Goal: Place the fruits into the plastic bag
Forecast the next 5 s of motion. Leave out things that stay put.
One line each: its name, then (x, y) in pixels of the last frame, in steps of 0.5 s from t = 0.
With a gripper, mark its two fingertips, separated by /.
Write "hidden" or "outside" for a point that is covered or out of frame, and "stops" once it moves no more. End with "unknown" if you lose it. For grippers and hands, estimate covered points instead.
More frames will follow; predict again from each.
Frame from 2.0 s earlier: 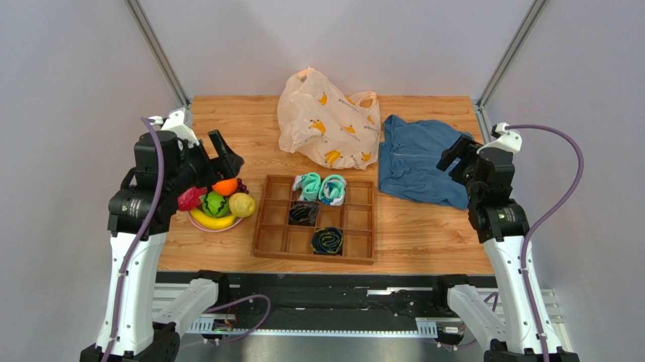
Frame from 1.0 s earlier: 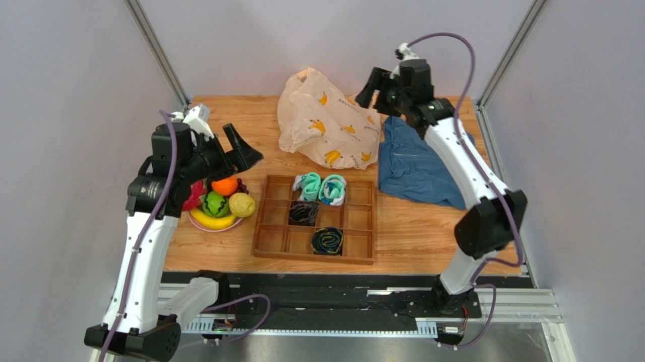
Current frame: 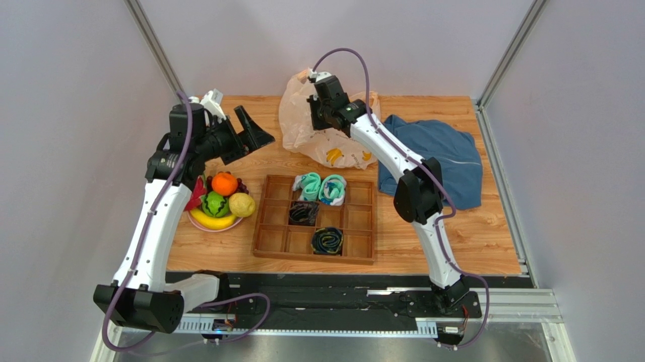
plastic bag with banana print: (326, 123) (319, 128) (318, 134) (319, 136) (319, 135) (320, 124) (307, 85) (313, 121) (312, 123) (318, 121) (331, 121)
robot's left gripper: (251, 149)/(273, 138) (256, 136)/(276, 123) (259, 128)/(276, 111) (267, 118)/(284, 103) (282, 109)/(296, 97) (300, 82)/(300, 82) (297, 59)/(297, 59) (309, 112)/(309, 112) (314, 126)/(314, 126) (323, 142)/(323, 142) (331, 149)/(331, 149)
robot's right gripper: (315, 123)/(315, 123) (312, 133)/(312, 133) (307, 146)/(307, 146) (304, 148)/(304, 148) (304, 148)/(304, 148) (323, 137)/(323, 137) (348, 124)/(376, 115) (347, 142)/(376, 139) (327, 113)/(351, 121) (315, 114)/(333, 126) (317, 129)/(329, 137)

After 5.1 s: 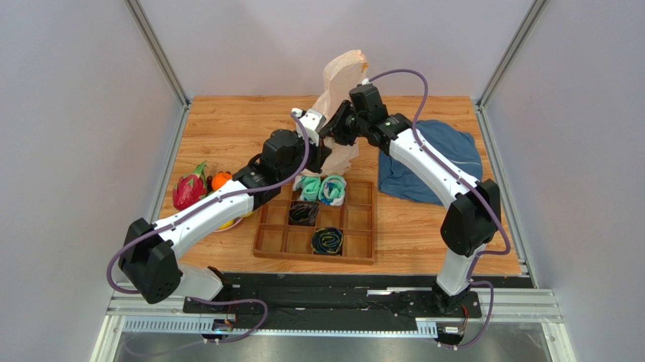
plastic bag with banana print: (335, 121) (331, 115) (329, 117) (330, 119) (335, 120) (334, 123) (326, 124) (310, 122) stops
robot's left gripper: (331, 150)/(331, 150) (278, 115)/(306, 122) (269, 100)/(295, 97) (289, 87)/(313, 83) (324, 104)/(345, 103) (346, 108)/(346, 108) (299, 103)/(299, 103) (263, 137)/(282, 132) (221, 97)/(251, 92) (254, 82)/(280, 79) (256, 61)/(282, 59)
robot's right gripper: (322, 132)/(325, 134) (322, 85)/(322, 85) (317, 127)/(317, 127) (315, 143)/(315, 143) (308, 150)/(309, 150) (307, 151)/(307, 151) (341, 128)/(341, 128) (331, 121)/(331, 121) (322, 137)/(322, 137) (316, 145)/(317, 145) (310, 156)/(310, 156)

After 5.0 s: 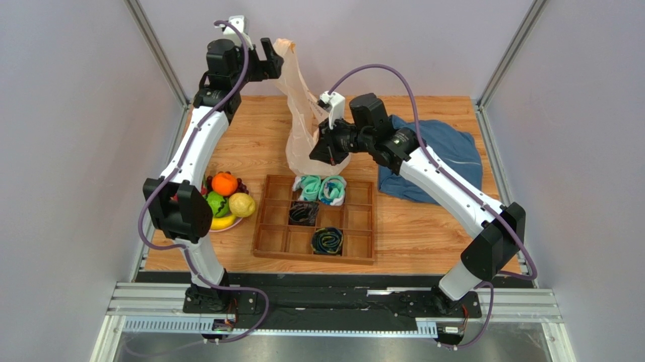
plastic bag with banana print: (311, 123) (314, 121) (331, 100) (335, 125) (334, 133) (330, 132) stops
robot's left gripper: (256, 61)/(282, 59) (284, 68)/(284, 68) (282, 45)/(282, 45) (281, 111)/(282, 111) (256, 121)/(277, 120) (204, 168)/(234, 159) (209, 198)/(232, 181) (208, 193)/(225, 176) (209, 192)/(225, 176) stops
robot's right gripper: (310, 156)/(310, 156) (316, 155)/(316, 155) (374, 90)/(374, 90) (368, 134)/(368, 134) (359, 147)/(360, 147) (356, 145)/(357, 145) stops

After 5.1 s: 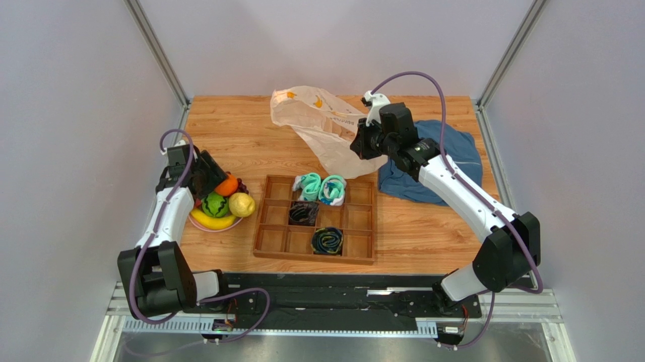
orange: (225, 184) (223, 183) (239, 155) (290, 122) (332, 120) (344, 132) hidden hidden hidden hidden hidden
robot's left gripper: (212, 188)/(225, 176) (209, 185)/(223, 175) (215, 160)/(230, 154) (283, 111)/(299, 111) (326, 116)/(342, 117) (337, 128)/(351, 128) (338, 128)/(357, 129) (333, 121)/(354, 122) (274, 116)/(298, 114) (210, 158)/(236, 149) (231, 200)/(256, 194)

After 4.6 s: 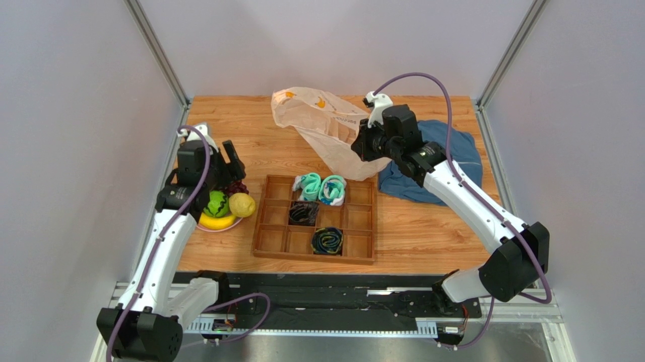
yellow lemon: (242, 205) (242, 205) (242, 205) (242, 205) (242, 204) (243, 195) (278, 146) (325, 116) (347, 125) (353, 135) hidden
robot's left gripper: (218, 173)/(243, 165) (228, 202)/(253, 195) (227, 212)/(252, 205) (230, 214)/(254, 206) (234, 212)/(253, 206) (235, 205)/(254, 200) (260, 163)/(280, 162) (323, 116)/(342, 118) (340, 139)/(357, 141) (340, 146)/(358, 148) (339, 143)/(360, 146)

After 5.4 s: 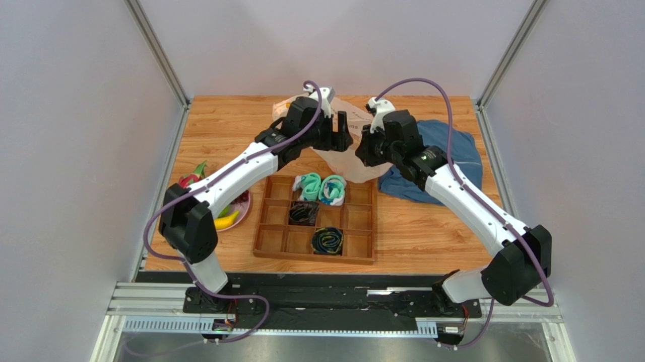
bunch of purple grapes: (231, 190) hidden (231, 190) (231, 190) (231, 190) (231, 190) (231, 190) (234, 188) (237, 185) (241, 178) (241, 170)
small green watermelon: (217, 205) hidden (217, 205) (217, 205) (217, 205) (217, 205) (217, 205) (219, 207) (222, 209) (230, 209) (234, 207)
pink dragon fruit: (190, 190) (190, 190) (190, 190) (190, 190) (190, 190) (190, 190) (190, 190) hidden hidden (208, 199) (212, 200)
robot's left gripper: (331, 138)/(353, 141) (281, 146)/(307, 145) (231, 186)/(256, 180) (234, 187)/(252, 183) (232, 189)/(251, 185) (234, 192)/(247, 189) (238, 192)/(240, 191) (238, 182)/(239, 182) (240, 176)/(241, 176) (239, 164)/(240, 164) (239, 150)/(239, 150)

